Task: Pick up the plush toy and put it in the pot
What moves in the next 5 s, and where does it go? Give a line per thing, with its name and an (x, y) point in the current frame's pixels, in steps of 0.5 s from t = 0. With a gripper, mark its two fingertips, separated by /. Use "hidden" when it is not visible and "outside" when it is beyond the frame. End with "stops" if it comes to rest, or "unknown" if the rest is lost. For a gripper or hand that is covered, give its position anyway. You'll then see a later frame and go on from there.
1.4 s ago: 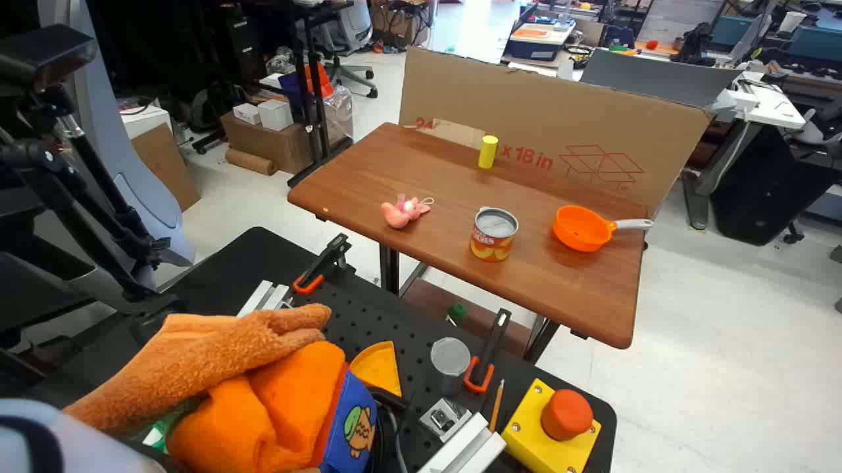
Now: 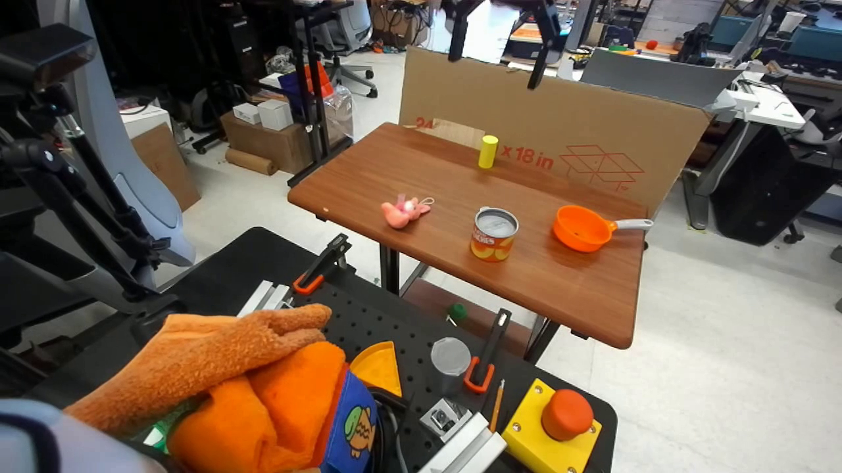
pink plush toy: (404, 212) (404, 212) (404, 212) (404, 212) (404, 212) (403, 209) (405, 174) (472, 68) (570, 77) (607, 141) (616, 180)
gripper: (532, 86)/(459, 62) (488, 175)/(430, 159) (456, 209)/(403, 195) (419, 198)/(374, 182) (429, 204)/(391, 188) (421, 219)/(398, 210) (419, 189)/(410, 185) (484, 80)/(474, 74) (591, 83)/(580, 77) (623, 156)/(613, 151) (634, 192)/(623, 188)

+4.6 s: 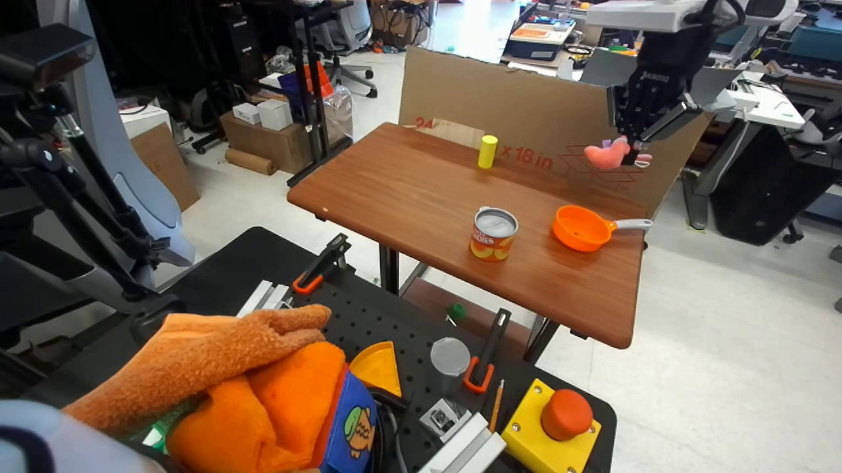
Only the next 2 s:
pink plush toy: (613, 155) (616, 185) (606, 208) (601, 215) (596, 223)
gripper: (629, 167)/(618, 162) (634, 196)/(622, 192) (623, 216)/(611, 213) (608, 222)/(597, 220) (623, 222)/(591, 215)

